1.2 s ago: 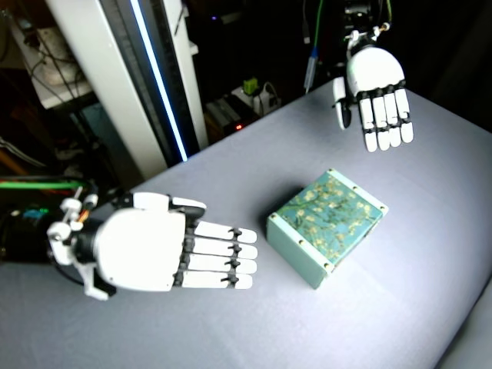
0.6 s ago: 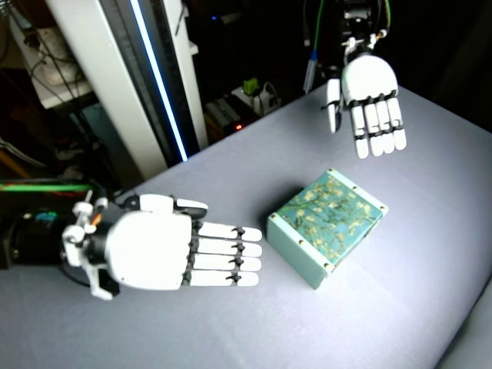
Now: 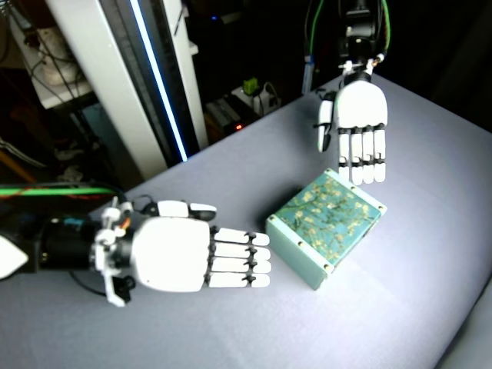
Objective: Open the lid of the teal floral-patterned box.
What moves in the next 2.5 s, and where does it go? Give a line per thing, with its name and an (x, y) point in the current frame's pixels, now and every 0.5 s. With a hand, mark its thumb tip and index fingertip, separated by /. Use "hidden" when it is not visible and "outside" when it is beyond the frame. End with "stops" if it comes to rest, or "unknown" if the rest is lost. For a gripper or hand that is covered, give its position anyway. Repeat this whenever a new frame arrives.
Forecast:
teal floral-patterned box: (325, 228) (327, 228) (329, 228) (335, 226) (344, 232) (349, 237)
left robot hand: (214, 211)/(268, 240) (220, 208)/(274, 236) (225, 204)/(280, 231) (236, 191)/(297, 229) (257, 202)/(324, 250) (263, 222)/(330, 276)
right robot hand: (322, 151)/(344, 181) (323, 152)/(347, 182) (324, 153)/(351, 183) (334, 149)/(369, 179) (352, 159)/(404, 184) (367, 157)/(422, 182)

